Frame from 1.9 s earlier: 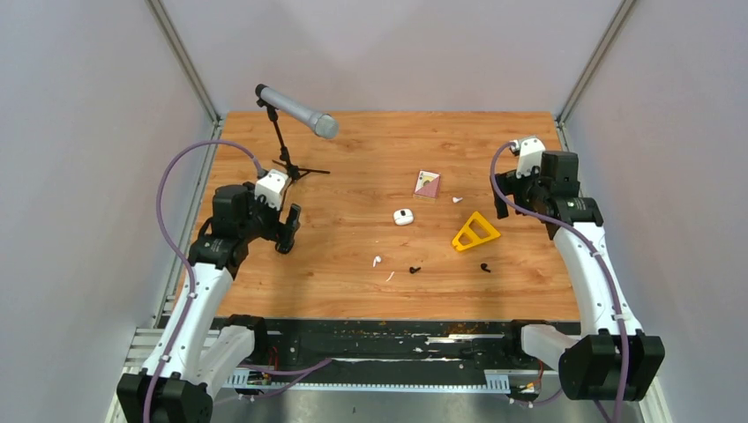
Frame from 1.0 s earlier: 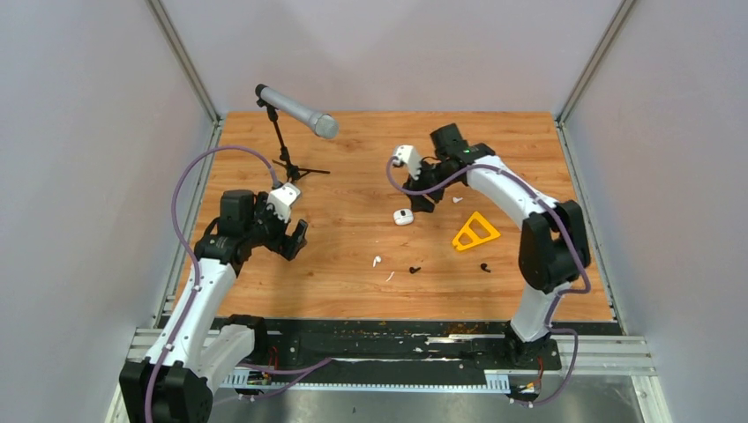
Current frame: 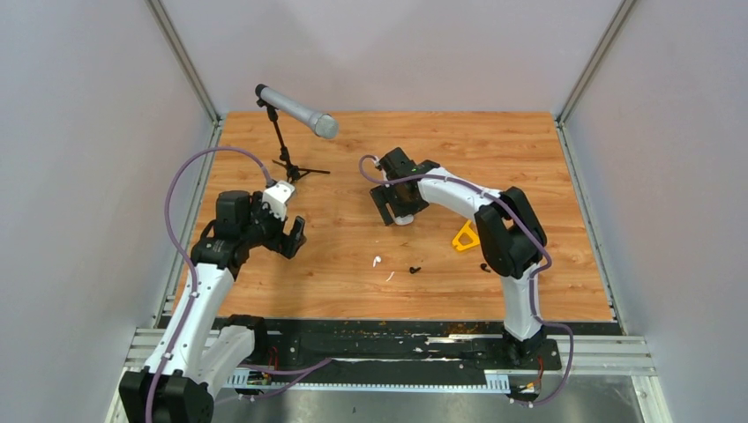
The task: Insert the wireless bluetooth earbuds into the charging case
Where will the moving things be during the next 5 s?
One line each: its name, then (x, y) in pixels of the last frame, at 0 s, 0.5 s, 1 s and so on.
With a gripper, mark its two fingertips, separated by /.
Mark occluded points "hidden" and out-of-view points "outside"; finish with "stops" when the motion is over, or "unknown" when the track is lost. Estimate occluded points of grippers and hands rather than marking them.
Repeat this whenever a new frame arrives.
white charging case: (403, 216) (403, 216) hidden hidden hidden (410, 241) (413, 240) (415, 237) hidden hidden (389, 190)
robot's left gripper: (279, 222)/(305, 238) (278, 220)/(304, 234) (280, 220)/(306, 234) (281, 220)/(307, 234) (282, 219)/(308, 231) (281, 219)/(308, 230) (281, 214)/(308, 224) (285, 217)/(311, 226) (323, 208)/(342, 226) (372, 187)/(383, 208) (385, 189)/(394, 207)
robot's right gripper: (389, 223)/(412, 212) (395, 220)/(412, 212) (403, 251)/(402, 233) (416, 252)/(398, 230) (408, 238)/(421, 223) (401, 248)/(420, 238) (406, 247)/(421, 237) (411, 243)/(422, 233) (422, 217)/(429, 199) (402, 219)/(405, 200) (390, 205)/(395, 186)

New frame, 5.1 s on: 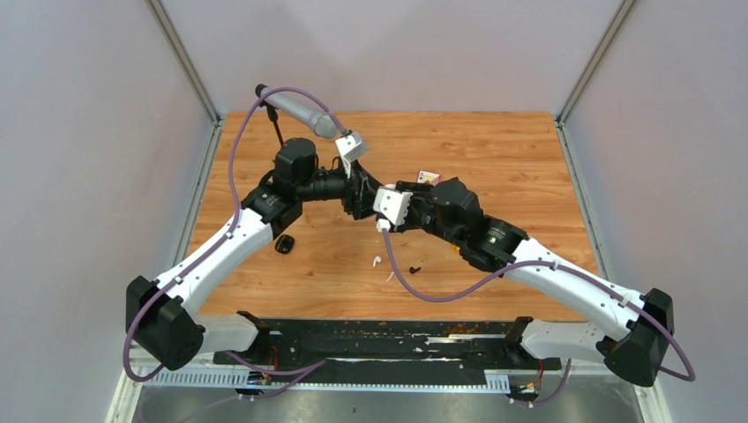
robot's left gripper: (386, 189)/(394, 206) (392, 192)/(396, 203) (393, 191)/(398, 202) (395, 194)/(396, 197) (385, 205)/(387, 211) (393, 204)/(393, 211) stops
robot's right gripper: (389, 205)/(395, 186) (387, 203)/(393, 184) (387, 203)/(393, 184) (385, 222)/(397, 181) (399, 215)/(401, 181) (395, 224)/(393, 204) (398, 215)/(397, 204) (399, 213)/(399, 204) (399, 209)/(400, 200) (400, 209)/(400, 200) (397, 208)/(400, 188)

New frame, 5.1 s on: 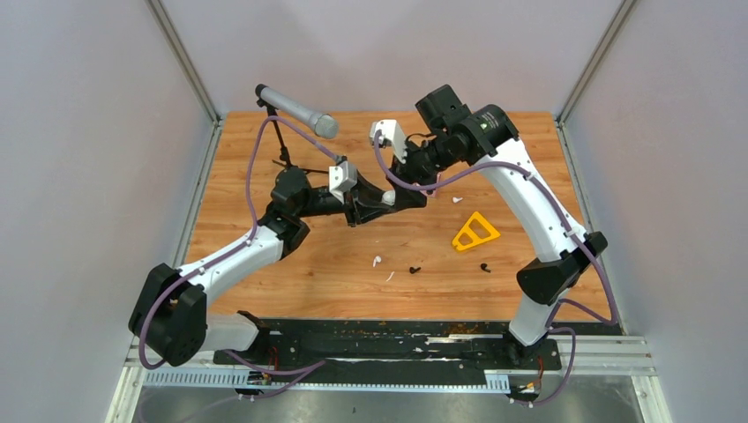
white charging case: (390, 197) (395, 195) (388, 195) (380, 194) (369, 199) (358, 203) (352, 198) (336, 194) (332, 194) stops
robot's left gripper: (398, 201)/(398, 209) (398, 201)/(399, 210) (398, 202)/(398, 210) (382, 200)/(383, 208) (361, 207)/(364, 215) (359, 209)/(362, 216) (354, 204)/(357, 211) (338, 202)/(341, 208) (334, 202)/(338, 208) stops
robot's right gripper: (398, 206)/(401, 187) (400, 197)/(406, 181) (409, 181)/(414, 167) (453, 214)/(460, 200) (436, 229)/(439, 219) (433, 203)/(436, 195) (415, 227)/(418, 219) (384, 250)/(387, 243) (378, 252)/(383, 246) (376, 257)/(380, 251) (375, 258)/(378, 254)

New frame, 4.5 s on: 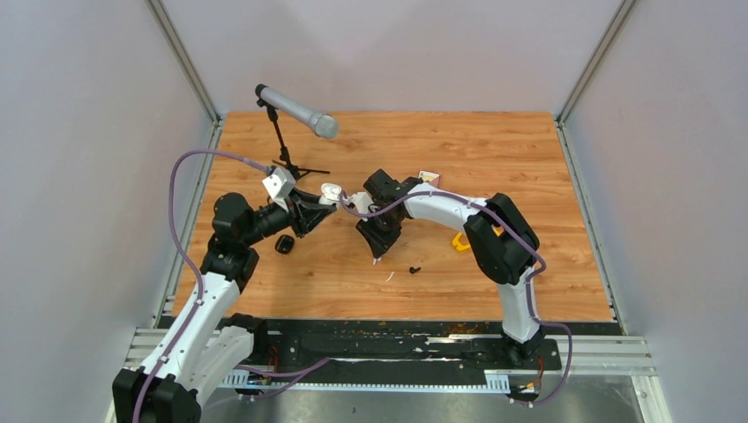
white charging case: (331, 193) (330, 192) (330, 192) (335, 195) (340, 200) stops
white earbud: (376, 261) (375, 260) (374, 259) hidden hidden (425, 219) stops
robot's left gripper: (332, 201)/(336, 207) (332, 200)/(336, 205) (332, 199)/(336, 205) (336, 201)/(340, 207) (342, 205)/(346, 211) (344, 208)/(347, 213) stops
robot's right gripper: (376, 257)/(380, 252) (375, 258)/(378, 254) (375, 259)/(377, 256) (393, 239)/(394, 235) (407, 194)/(408, 192) (394, 185)/(397, 178) (430, 221)/(435, 207) (434, 218)/(438, 205) (433, 218)/(437, 205) (424, 225)/(427, 213) (419, 221)/(424, 211)

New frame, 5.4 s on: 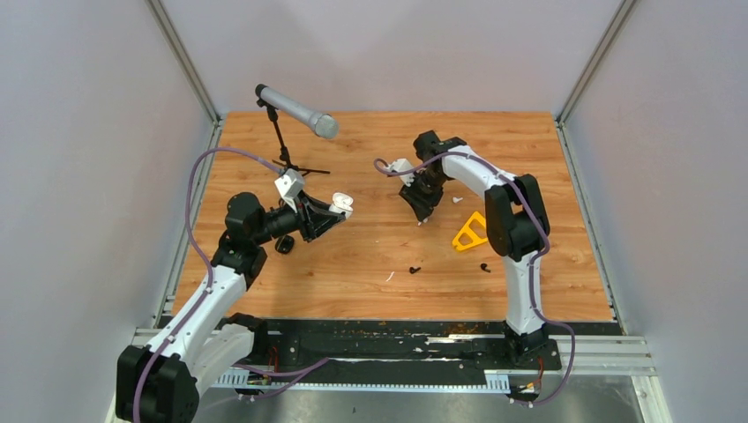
robot's right gripper: (421, 219)/(425, 212) (424, 220)/(427, 215) (424, 219)/(427, 215) (425, 219)/(427, 216) (426, 217)/(427, 214) (432, 187)/(434, 182) (381, 180)/(382, 173) (350, 186)/(351, 179) (344, 184)/(345, 178) (340, 188)/(341, 182) (340, 189)/(340, 183)

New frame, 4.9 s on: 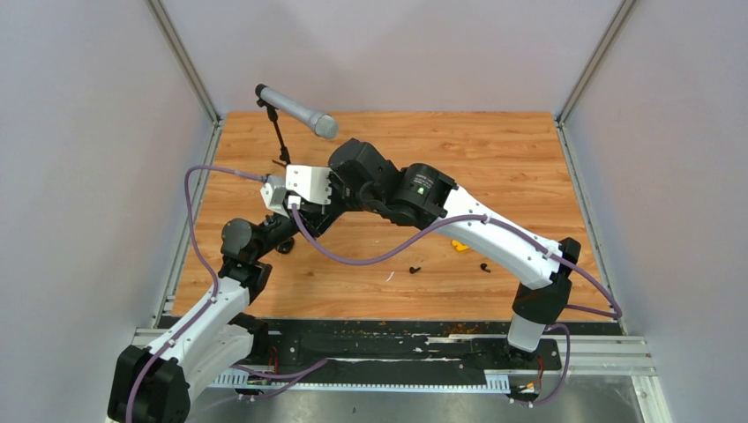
robot's left gripper: (343, 199)/(347, 204) (342, 198)/(346, 203) (342, 198)/(346, 203) (341, 199)/(345, 205) (341, 199)/(345, 204) (344, 203)/(347, 209) (347, 199)/(350, 206) (347, 189)/(350, 195) (347, 184)/(349, 190) (347, 184)/(350, 191) (351, 194)/(352, 201)
robot's right gripper: (340, 189)/(340, 182) (340, 189)/(340, 183) (339, 190)/(340, 184) (339, 194)/(340, 186) (336, 204)/(338, 188) (364, 200)/(369, 167) (373, 212)/(375, 193) (359, 207)/(361, 190) (355, 197)/(358, 182) (355, 195)/(357, 182) (362, 182)/(365, 168)

